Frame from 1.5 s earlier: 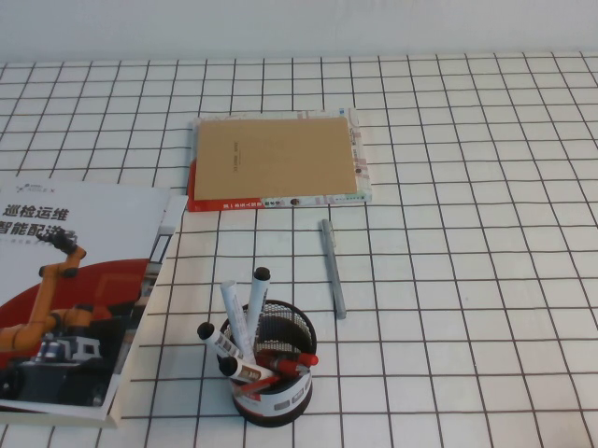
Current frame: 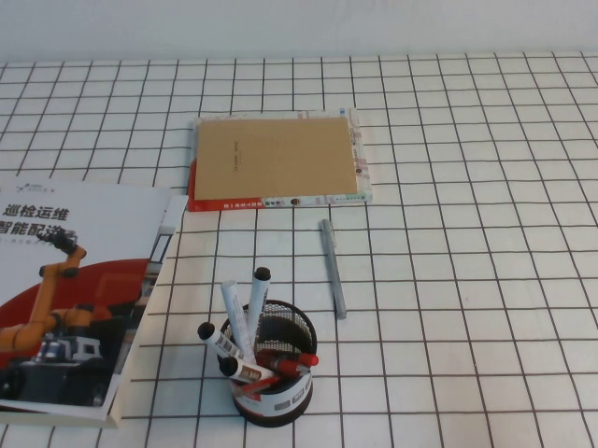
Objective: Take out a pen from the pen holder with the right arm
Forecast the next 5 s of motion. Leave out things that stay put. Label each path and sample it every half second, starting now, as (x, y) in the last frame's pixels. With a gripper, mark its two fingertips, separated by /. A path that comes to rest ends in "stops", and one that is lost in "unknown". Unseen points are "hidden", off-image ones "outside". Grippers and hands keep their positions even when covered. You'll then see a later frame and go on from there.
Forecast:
white marker with black cap: (253, 326) (253, 326) (253, 326) (253, 326) (253, 326) (253, 326) (253, 326) (253, 325) (254, 323) (256, 318) (264, 287)
black robot gripper: outside outside outside (359, 286)/(393, 266) (292, 285)/(332, 267) (248, 281)/(292, 267) (243, 276)/(288, 267) (241, 275)/(283, 270) (245, 276)/(276, 273) (249, 272)/(271, 268) (256, 238)/(278, 231)

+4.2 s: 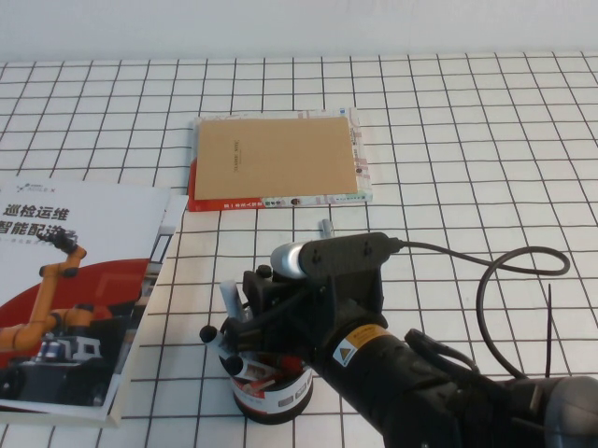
white marker with black cap: (255, 323) (256, 315) (272, 260) (320, 229) (326, 241) (319, 262) (321, 266) (311, 268) (301, 271) stops
black robot gripper: (249, 277)/(272, 274) (250, 268)/(270, 264) (262, 210)/(286, 202) (312, 156)/(332, 147) (316, 172)/(334, 166) (305, 206)/(324, 202) (302, 220)/(322, 218) (303, 220)/(327, 219) (324, 206)/(349, 206) (346, 193)/(368, 194) outside

